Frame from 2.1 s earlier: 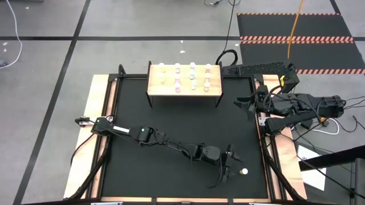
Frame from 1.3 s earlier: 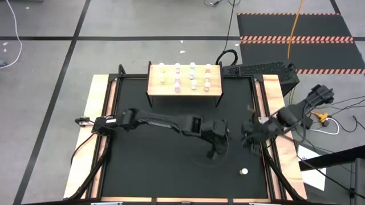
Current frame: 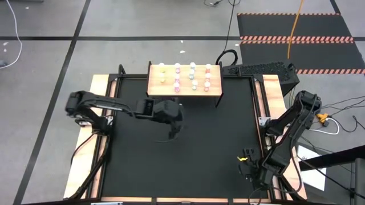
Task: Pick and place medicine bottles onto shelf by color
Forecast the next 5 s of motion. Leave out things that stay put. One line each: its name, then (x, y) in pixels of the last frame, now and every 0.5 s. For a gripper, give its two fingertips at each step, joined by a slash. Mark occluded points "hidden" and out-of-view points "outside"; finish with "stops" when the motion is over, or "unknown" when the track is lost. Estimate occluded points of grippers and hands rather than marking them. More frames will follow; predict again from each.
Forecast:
left gripper: (176, 127)/(180, 117) (171, 119)/(176, 108) (169, 113)/(172, 100) (155, 96)/(152, 83) (136, 85)/(131, 74) (134, 90)/(131, 80) (137, 98)/(137, 87) (163, 114)/(166, 102) (172, 110)/(174, 99) (174, 108)/(176, 99) (175, 107)/(176, 100)
right gripper: (243, 176)/(240, 166) (242, 175)/(241, 168) (242, 174)/(240, 168) (236, 166)/(235, 161) (219, 146)/(217, 141) (193, 124)/(191, 118) (173, 106)/(171, 100) stops

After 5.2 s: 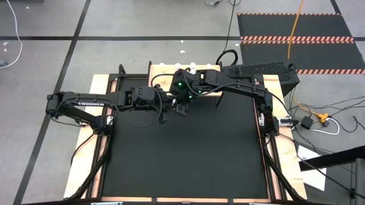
yellow medicine bottle with white cap: (174, 102) (174, 105) (175, 112) (172, 109) (155, 91) (158, 87) (162, 88) stops
left gripper: (176, 106)/(176, 100) (176, 108)/(177, 102) (178, 115)/(179, 109) (176, 111)/(176, 105) (162, 90)/(157, 85) (161, 87)/(156, 83) (165, 88)/(160, 84) (164, 87)/(159, 83) (161, 86)/(157, 80) (158, 84)/(154, 77) (155, 82)/(151, 73)
right gripper: (174, 105)/(172, 99) (173, 107)/(171, 96) (174, 107)/(171, 94) (174, 98)/(172, 85) (179, 84)/(180, 74) (182, 82)/(184, 72) (184, 82)/(186, 72) (185, 81)/(187, 71) (188, 79)/(190, 70) (191, 78)/(193, 68) (194, 76)/(197, 67)

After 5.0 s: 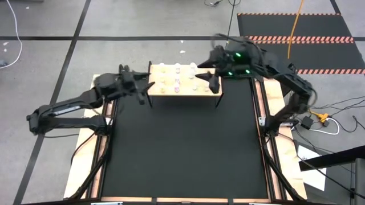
left gripper: (155, 82)/(151, 73) (147, 89)/(146, 87) (149, 99)/(149, 98) (152, 107)/(152, 106) (148, 113)/(148, 112) (146, 120)/(146, 120) stops
right gripper: (194, 76)/(197, 67) (218, 98)/(218, 96) (230, 111)/(230, 110) (228, 116)/(228, 116) (228, 118)/(228, 118) stops

